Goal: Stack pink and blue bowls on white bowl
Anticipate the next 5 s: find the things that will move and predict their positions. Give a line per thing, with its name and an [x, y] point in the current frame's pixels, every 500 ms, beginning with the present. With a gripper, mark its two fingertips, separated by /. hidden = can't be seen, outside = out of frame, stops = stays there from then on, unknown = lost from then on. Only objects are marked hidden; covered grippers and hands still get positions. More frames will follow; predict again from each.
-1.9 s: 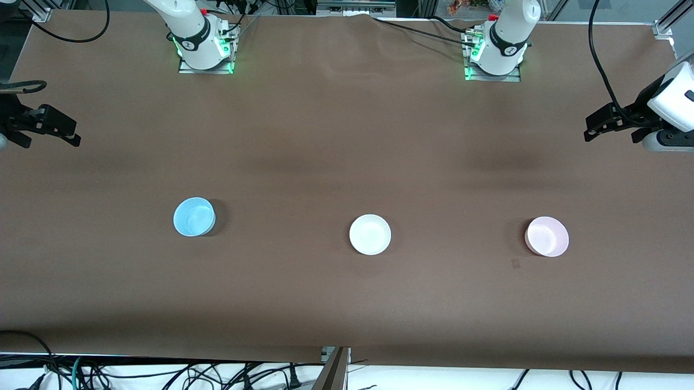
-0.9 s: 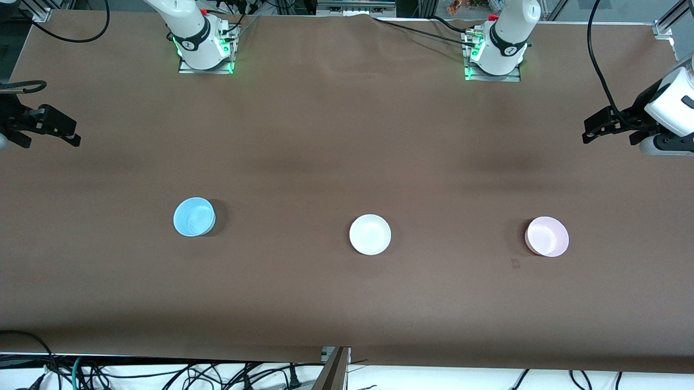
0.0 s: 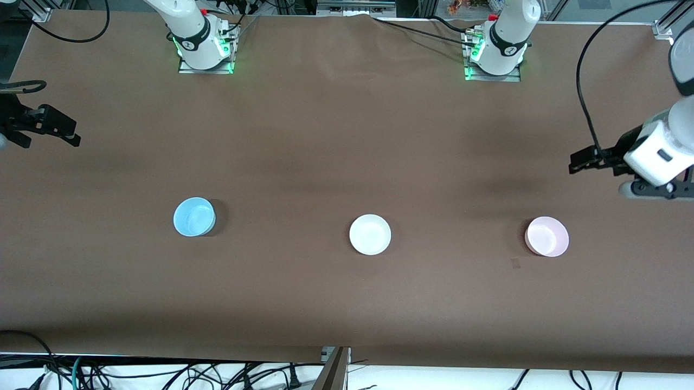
pink bowl: [547, 236] [547, 236] [547, 236] [547, 236] [547, 236] [535, 235] [520, 233] [465, 233] [409, 233] [371, 233] [370, 234]
robot's left gripper: [572, 168]/[613, 170] [566, 199]/[601, 198] [585, 211]/[617, 213] [570, 237]/[602, 242] [559, 240]/[579, 243] [568, 242]/[569, 243] [538, 240]/[539, 240] [462, 226]/[463, 226] [388, 217]/[390, 217] [388, 228]/[389, 227] [387, 227]/[388, 227]
robot's right gripper: [31, 144]/[77, 143] [31, 144]/[77, 143] [31, 144]/[77, 143] [31, 144]/[77, 143] [31, 144]/[77, 143] [31, 144]/[77, 143] [28, 144]/[74, 144] [42, 157]/[86, 156] [57, 157]/[100, 155] [79, 159]/[118, 157] [117, 186]/[151, 184]

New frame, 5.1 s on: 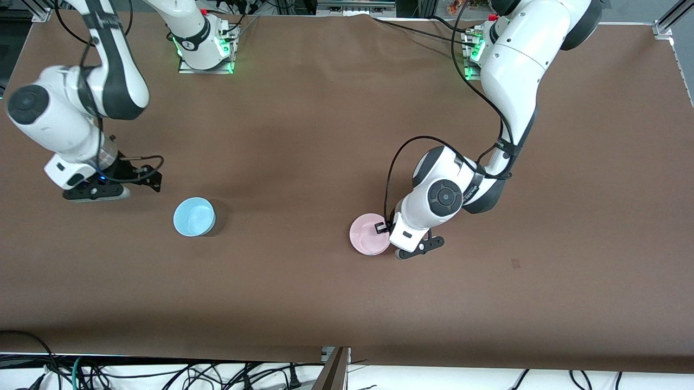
blue bowl: [194, 217] [194, 217] [194, 217] [195, 217] [201, 224] [242, 224] [302, 217] [352, 214] [365, 221] [366, 229] [366, 229]
robot's left gripper: [385, 228]/[390, 226] [380, 237]/[404, 228] [437, 240]/[469, 233] [514, 223]/[552, 224] [553, 200]/[595, 202] [566, 156]/[612, 161] [576, 127]/[621, 130] [580, 135]/[623, 138] [581, 144]/[624, 147] stops
robot's right gripper: [124, 192]/[157, 190] [145, 210]/[175, 208] [156, 221]/[183, 219] [168, 222]/[183, 221] [178, 222]/[179, 222] [210, 228]/[211, 228] [278, 210]/[279, 210] [336, 213]/[337, 214] [348, 222]/[349, 222] [347, 228]/[347, 229] [347, 229]/[347, 229]

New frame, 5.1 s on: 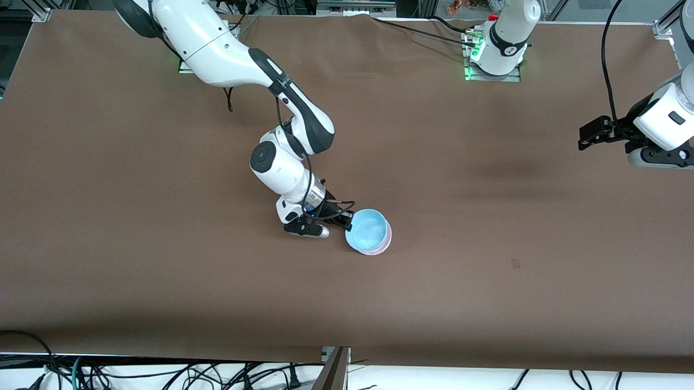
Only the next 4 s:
robot's right gripper: [348, 229]/[349, 229] [349, 230]/[349, 230] [347, 233]/[351, 233] [340, 232]/[364, 237] [278, 218]/[308, 227] [189, 172]/[224, 177] [136, 141]/[174, 142] [108, 141]/[147, 140] [110, 136]/[150, 130]

